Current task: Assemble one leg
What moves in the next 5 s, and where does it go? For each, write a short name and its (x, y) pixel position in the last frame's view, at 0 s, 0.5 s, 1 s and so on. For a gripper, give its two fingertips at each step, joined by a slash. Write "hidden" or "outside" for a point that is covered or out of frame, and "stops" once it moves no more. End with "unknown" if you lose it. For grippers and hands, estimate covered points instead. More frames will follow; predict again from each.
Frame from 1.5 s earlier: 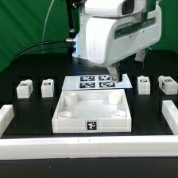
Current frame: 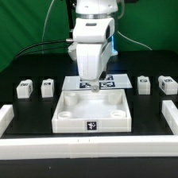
white square tabletop: (92, 111) (92, 111) (92, 111) (90, 111) (87, 112) (86, 112) (92, 113) (111, 116) (129, 120) (134, 122) (134, 123)
gripper: (96, 89)/(102, 79) (98, 92)/(101, 81) (98, 101)/(100, 88) (99, 103)/(102, 91) (100, 98)/(101, 95) (100, 97)/(101, 96) (103, 97)/(103, 96) (121, 101)/(121, 100) (134, 103)/(134, 101) (136, 106)/(136, 105) (136, 109)/(134, 103)

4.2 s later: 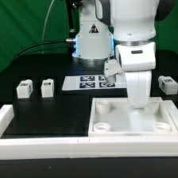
gripper: (135, 105)/(135, 104) (136, 106)/(136, 105) (136, 111)/(134, 100) (136, 113)/(133, 99) (134, 103)/(133, 90) (127, 95)/(131, 84) (120, 94)/(137, 84) (134, 88)/(160, 84) (161, 82)/outside (161, 81)/outside (159, 77)/outside

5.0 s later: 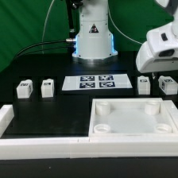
white table leg: (169, 85) (169, 85) (169, 85) (169, 85) (168, 85) (168, 85) (165, 71) (160, 59) (163, 64) (165, 66) (166, 68)
gripper: (159, 77)/outside (161, 79)/outside (159, 84)/outside (159, 88)/outside (163, 87)/(176, 86) (165, 87)/(175, 86) (163, 73)/(173, 72) (156, 59)/(167, 58) (159, 64)/(171, 62) (159, 59)/(172, 57) (159, 59)/(172, 57)

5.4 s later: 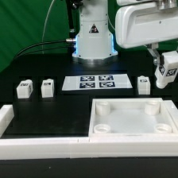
white table leg: (167, 69) (169, 79) (167, 83) (164, 93) (163, 95) (166, 98) (169, 101) (168, 104) (168, 108) (167, 109) (167, 110)
gripper: (163, 64)/(176, 61) (165, 73)/outside (160, 75)/(174, 73) (159, 86)/(174, 83) (156, 88)/(171, 85) (161, 89)/(176, 87) (163, 93)/(176, 90) (161, 94)/(175, 91) (162, 99)/(176, 96) (159, 101)/(173, 98) (149, 103)/outside

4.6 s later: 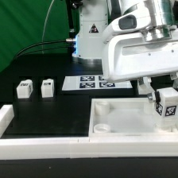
gripper: (158, 101)/(173, 98) (149, 103)/outside (148, 103)/outside (150, 92)/outside (154, 94)/outside (153, 94)/outside (151, 98)/outside (152, 100)/outside (157, 99)/(172, 95) (156, 99)/(171, 95) (157, 97)/(175, 97)

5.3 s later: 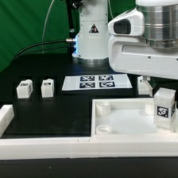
gripper: (160, 96)/(176, 99) (165, 96)/(176, 102) (161, 93)/outside (155, 95)/outside (155, 103)/outside (156, 105)/outside (164, 103)/outside (161, 102)/outside (159, 101)/(176, 104) (161, 99)/(173, 106) (166, 98)/(174, 106)

